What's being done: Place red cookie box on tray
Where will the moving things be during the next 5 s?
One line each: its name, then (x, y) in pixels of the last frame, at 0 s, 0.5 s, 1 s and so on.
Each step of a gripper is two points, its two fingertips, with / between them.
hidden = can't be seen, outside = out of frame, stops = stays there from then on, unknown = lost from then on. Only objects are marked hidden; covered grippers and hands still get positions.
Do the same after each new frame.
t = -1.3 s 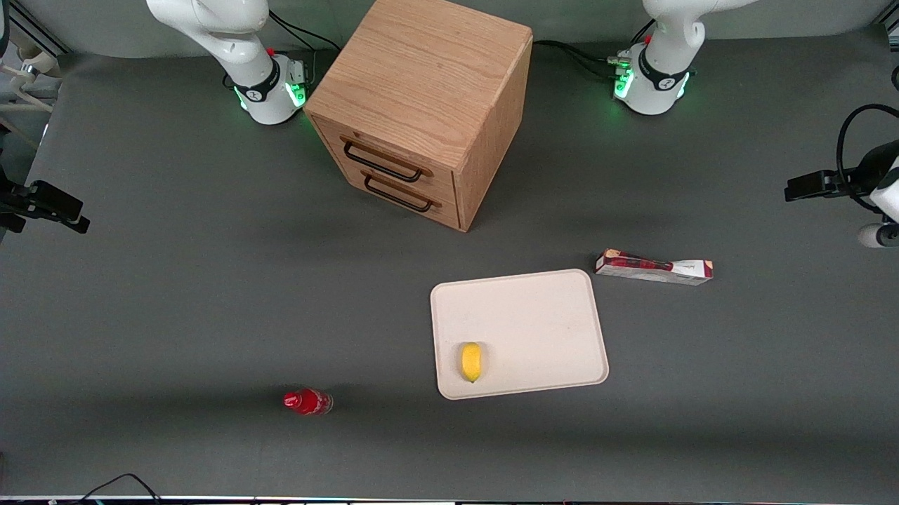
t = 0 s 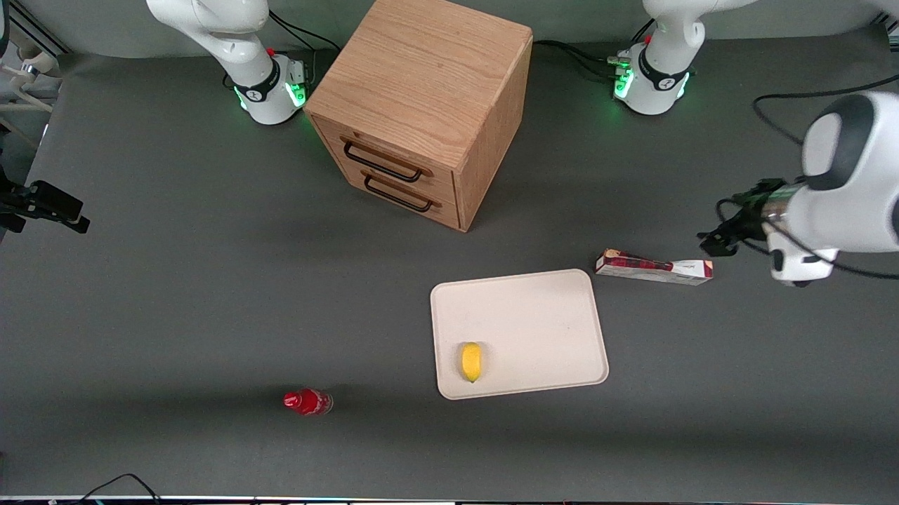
red cookie box: (655, 268) (655, 268) (654, 268) (655, 267) (653, 268) (625, 273) (597, 279) (577, 314) stops
gripper: (702, 237)/(735, 201) (665, 267)/(686, 233) (656, 282)/(673, 251) (656, 269)/(661, 260) (667, 272)/(668, 270) (672, 277)/(675, 276) (603, 283)/(606, 283) (576, 314)/(583, 313) (599, 317)/(637, 308) (681, 265)/(733, 254) (793, 181)/(854, 178)

